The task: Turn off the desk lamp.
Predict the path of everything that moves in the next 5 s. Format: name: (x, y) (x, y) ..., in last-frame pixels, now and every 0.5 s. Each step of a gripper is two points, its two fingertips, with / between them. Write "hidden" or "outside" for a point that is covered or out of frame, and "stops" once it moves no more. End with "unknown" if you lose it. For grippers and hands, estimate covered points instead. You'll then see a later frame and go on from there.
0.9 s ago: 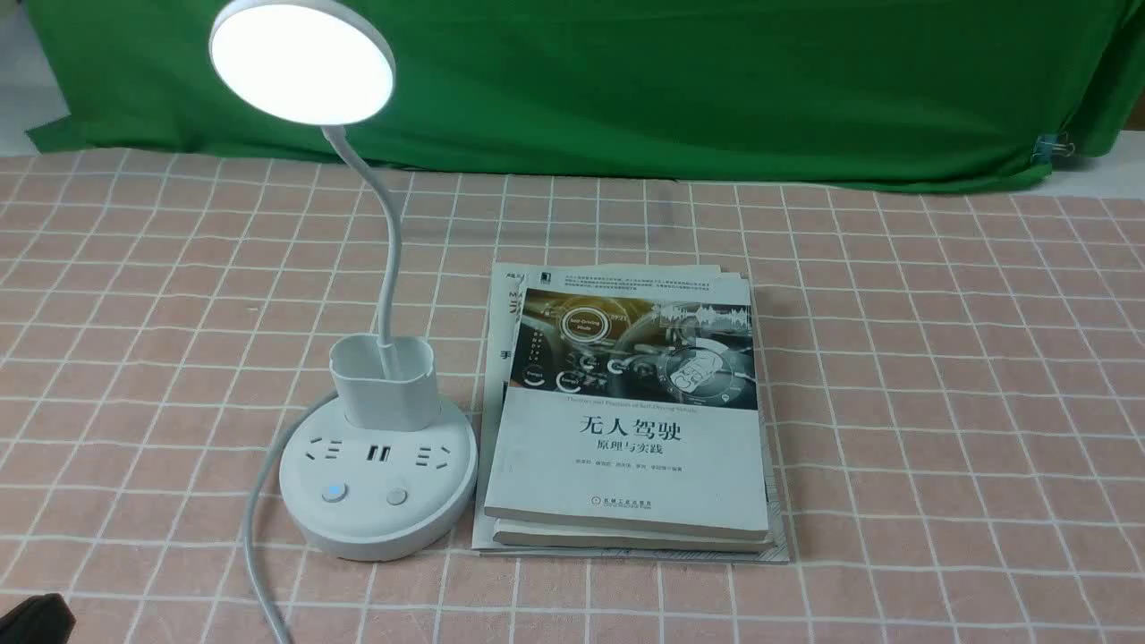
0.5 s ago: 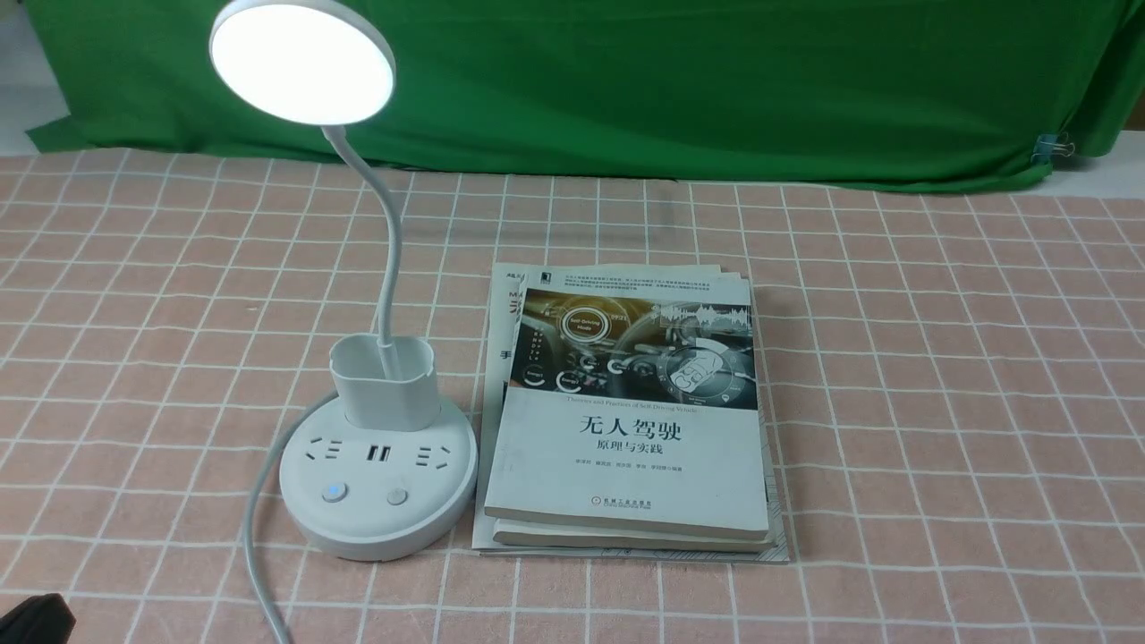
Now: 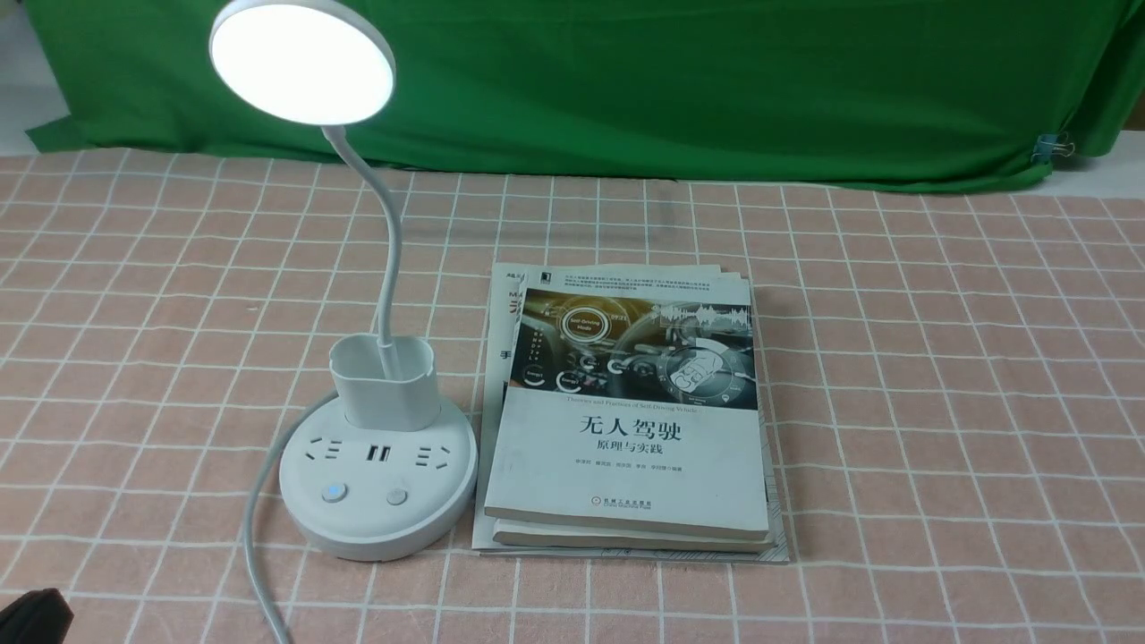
robot's left gripper: (29, 602)/(30, 602) outside (54, 469)/(55, 469) (204, 499)/(205, 499) (374, 494)/(375, 494) (395, 481)/(396, 482) (403, 490)/(403, 490) (391, 471)/(392, 471) (401, 489)/(402, 489) (376, 455)/(377, 455) (268, 507)/(269, 508)

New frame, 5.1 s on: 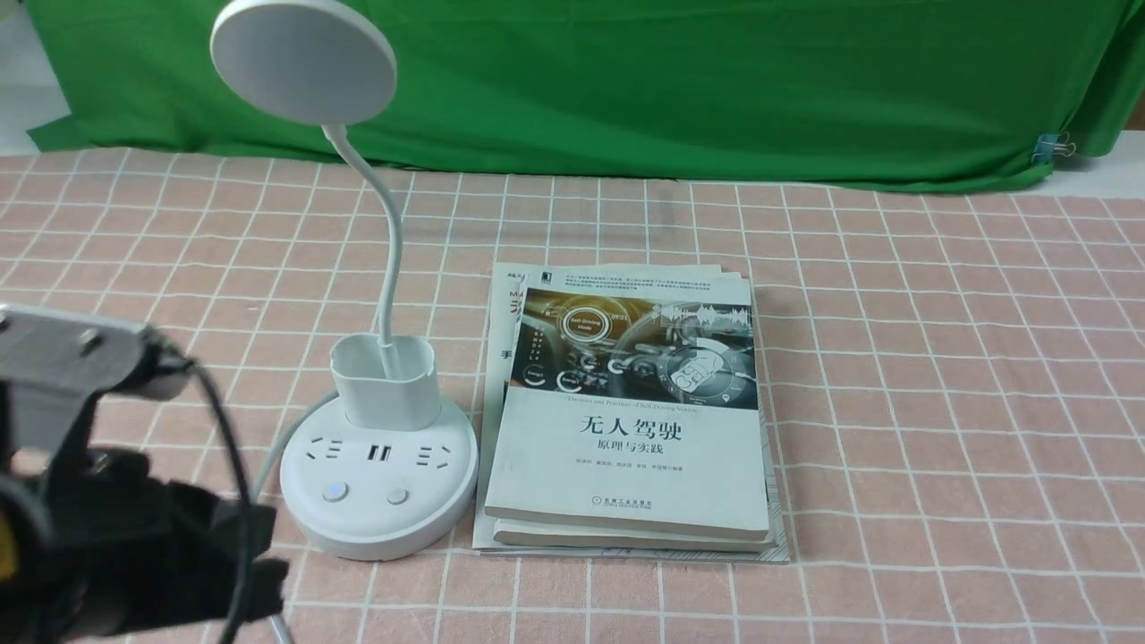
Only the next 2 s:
robot's left gripper: (257, 518)/(258, 519) (194, 554)/(194, 554) (50, 537)/(51, 537) (18, 602)/(19, 602) (19, 603)/(20, 603)

